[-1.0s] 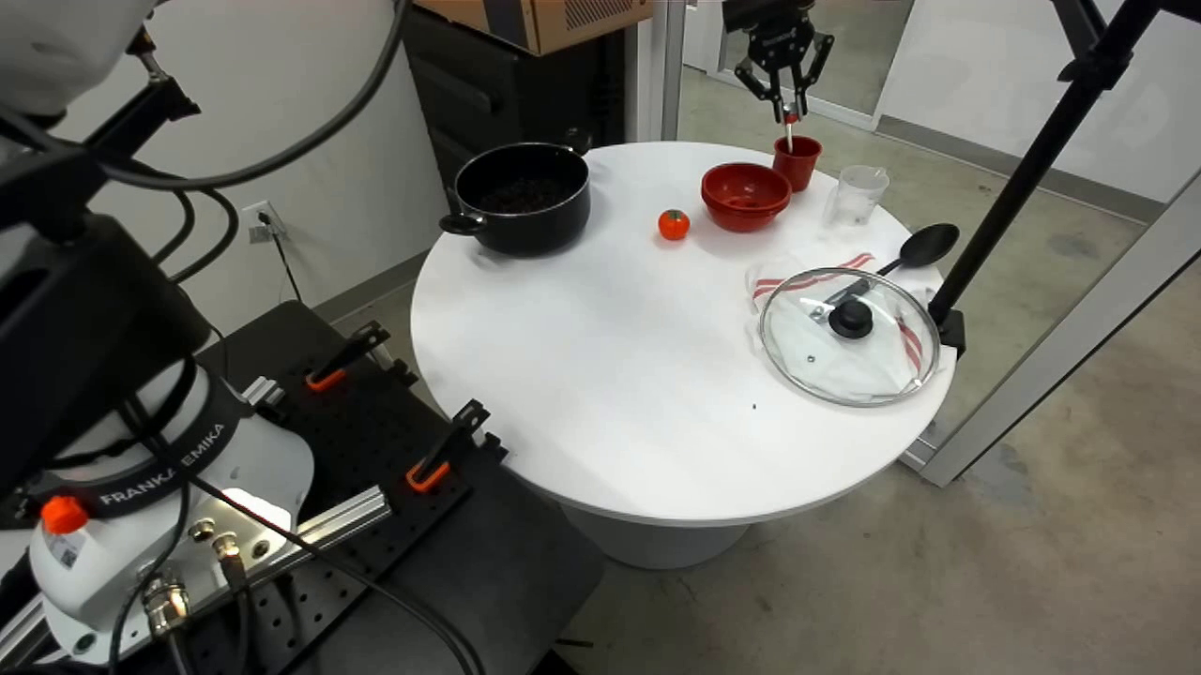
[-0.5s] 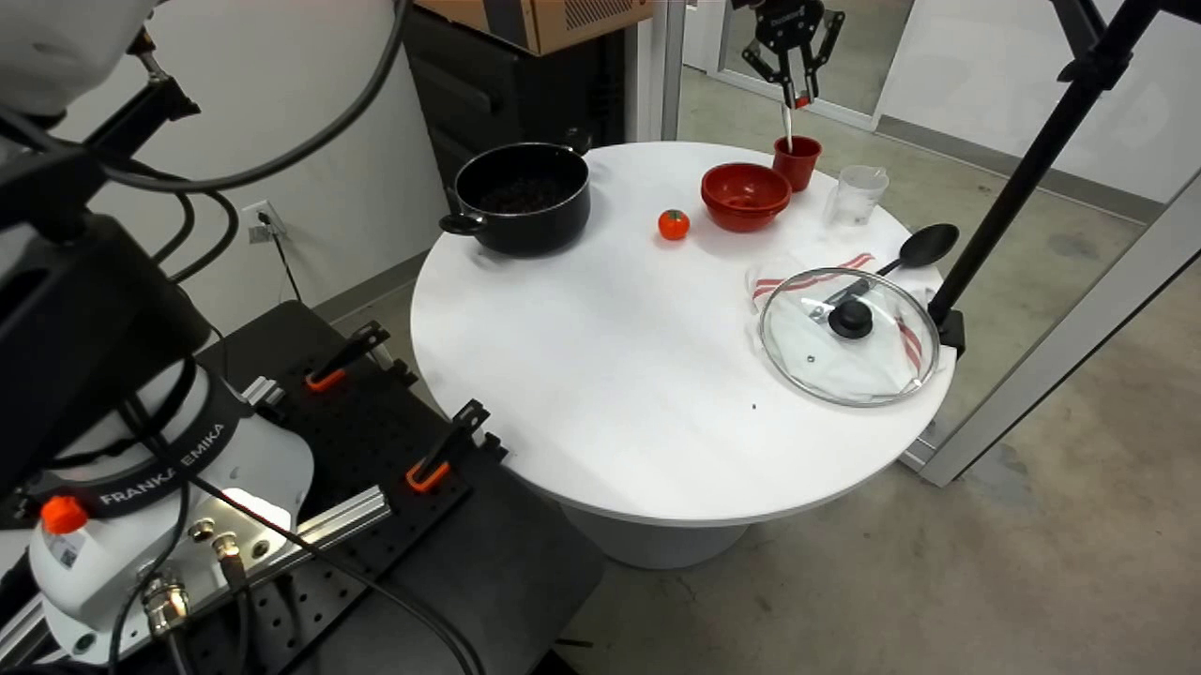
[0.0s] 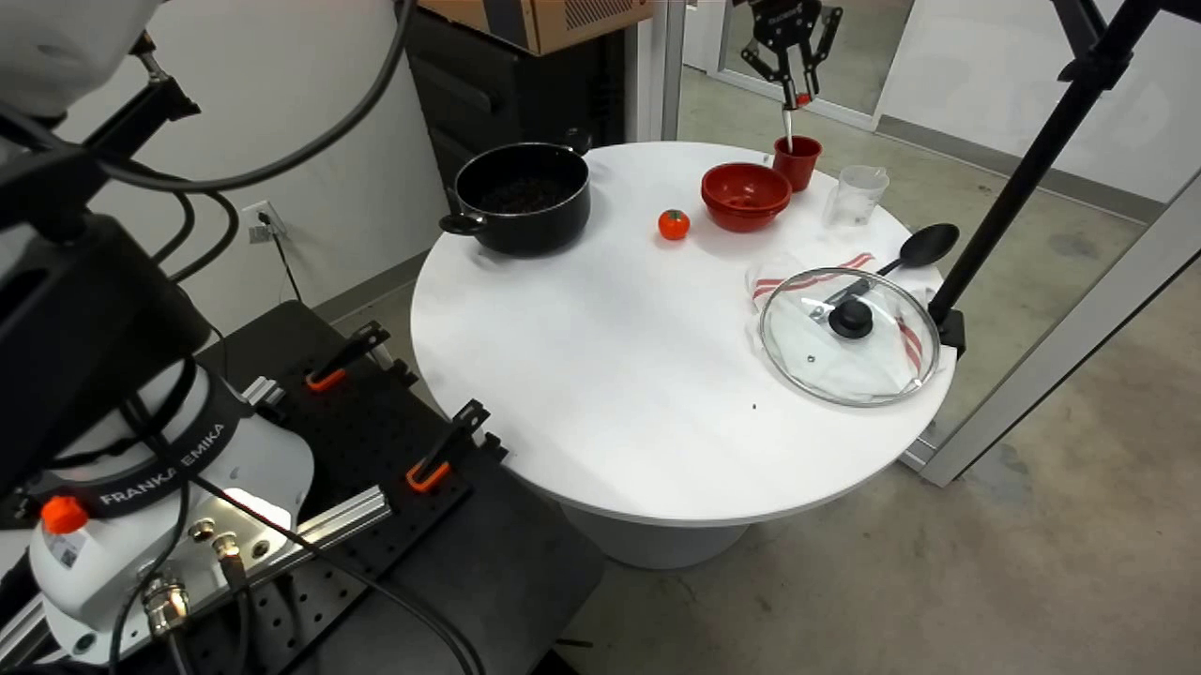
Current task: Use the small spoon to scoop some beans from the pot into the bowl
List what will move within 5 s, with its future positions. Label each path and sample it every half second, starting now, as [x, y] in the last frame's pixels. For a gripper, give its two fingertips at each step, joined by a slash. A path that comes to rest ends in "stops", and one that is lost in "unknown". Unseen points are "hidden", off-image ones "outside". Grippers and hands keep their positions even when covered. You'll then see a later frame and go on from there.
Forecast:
small spoon with red handle: [799, 101] [799, 99] [798, 96] [798, 94] [799, 94] [803, 92] [792, 93] [774, 95] [757, 97] [693, 89] [664, 111]
gripper: [813, 100]/[799, 105] [813, 94]/[799, 101] [813, 89]/[799, 96] [816, 83]/[803, 91] [819, 82]/[806, 91] [823, 78]/[810, 87] [823, 76]/[811, 86] [819, 74]/[807, 83] [780, 87]/[768, 94] [698, 88]/[686, 90] [670, 109]/[659, 110]

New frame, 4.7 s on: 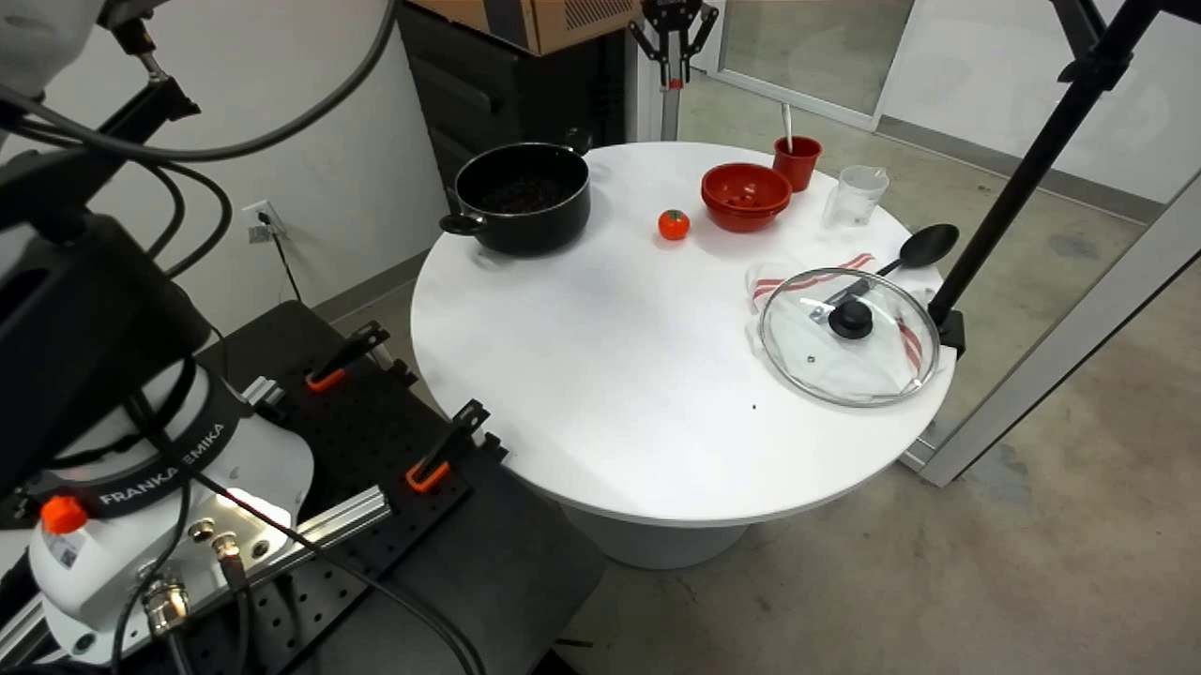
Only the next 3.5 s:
small spoon with red handle: [670, 86] [661, 124] [652, 161] [649, 195] [655, 226] [643, 248] [641, 257] [646, 257]
gripper: [684, 88]/[672, 90] [668, 124]/[656, 125] [665, 169]/[654, 169] [679, 207]/[669, 208] [691, 239]/[682, 242] [674, 268]/[665, 270] [668, 284]/[659, 286] [685, 276]/[663, 283]

